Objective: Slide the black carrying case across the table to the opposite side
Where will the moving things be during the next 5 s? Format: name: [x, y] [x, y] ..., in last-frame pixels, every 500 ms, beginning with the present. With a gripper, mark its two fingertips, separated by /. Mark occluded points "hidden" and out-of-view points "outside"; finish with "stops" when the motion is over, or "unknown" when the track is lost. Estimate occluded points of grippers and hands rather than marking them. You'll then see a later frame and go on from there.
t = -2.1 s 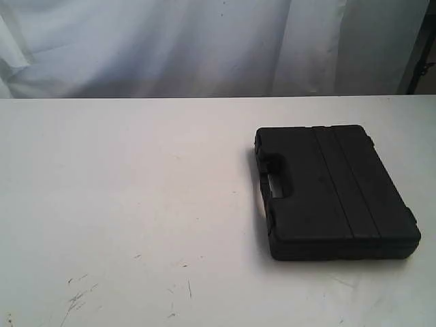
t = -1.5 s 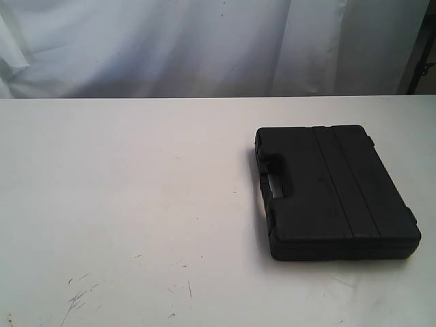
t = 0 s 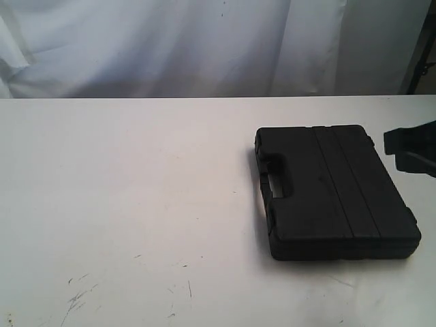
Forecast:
black carrying case: [332, 189] [332, 189] [332, 189] [332, 189] [332, 189] [332, 189] [332, 189] [332, 189] [329, 190] [312, 192] [275, 190]
robot's right gripper: [401, 163]/[401, 163] [393, 137]/[393, 137] [333, 116]/[333, 116] [289, 127]/[289, 127] [277, 138]/[277, 138] [263, 152]/[263, 152] [246, 169]/[275, 171] [241, 176]/[269, 179] [248, 188]/[267, 190] [237, 194]/[247, 194] [200, 186]/[209, 188]

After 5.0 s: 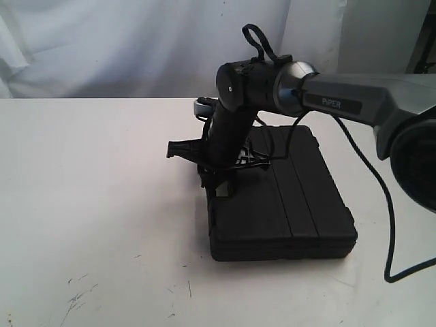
black carrying case: [275, 190] [248, 197] [227, 196] [221, 193] [214, 191] stops
robot's right gripper: [200, 186]/[209, 188] [167, 194]/[176, 196] [154, 192]/[164, 195] [148, 181]/[156, 184] [141, 176]/[157, 182] [144, 161]/[164, 170] [188, 95]/[190, 96] [248, 80]/[248, 80] [291, 66]/[291, 66] [302, 54]/[302, 54] [350, 59]/[350, 59]

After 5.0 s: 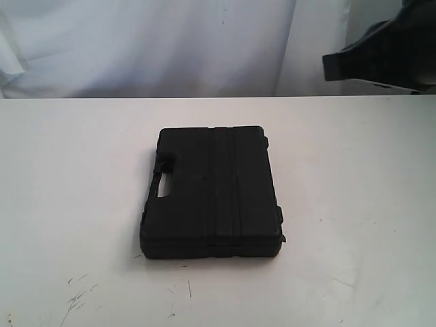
robot's right gripper: [350, 59]/[350, 59] outside outside outside outside outside stops

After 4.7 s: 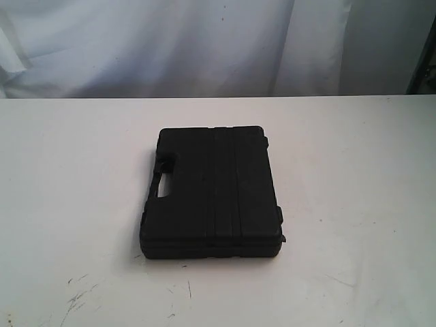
black carrying case: [213, 191] [213, 191] [213, 191] [213, 191] [213, 191] [213, 191] [213, 191] [213, 191] [212, 191] [206, 192] [185, 192]
robot's left gripper: outside outside outside outside [57, 119]/[57, 119] [102, 125]/[102, 125] [134, 139]/[138, 139] [134, 167]/[166, 165] [139, 189]/[167, 187] [149, 188]/[158, 188] [128, 190]/[137, 191]

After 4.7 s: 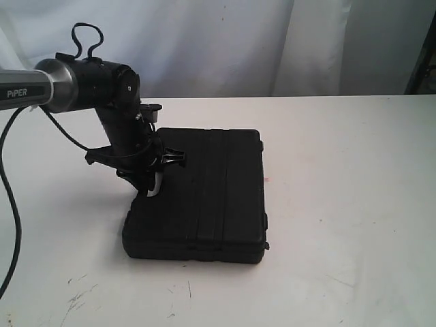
black carrying case: [201, 193] [177, 192] [152, 191] [126, 190] [113, 189] [110, 189] [107, 189] stops
robot's left gripper: [143, 189]/[152, 189] [118, 189]/[127, 189] [93, 187]/[102, 188] [68, 187]/[78, 188] [55, 185]/[64, 186] [53, 187]/[62, 189] [49, 186]/[58, 188] [46, 134]/[50, 134] [25, 115]/[25, 115] outside outside

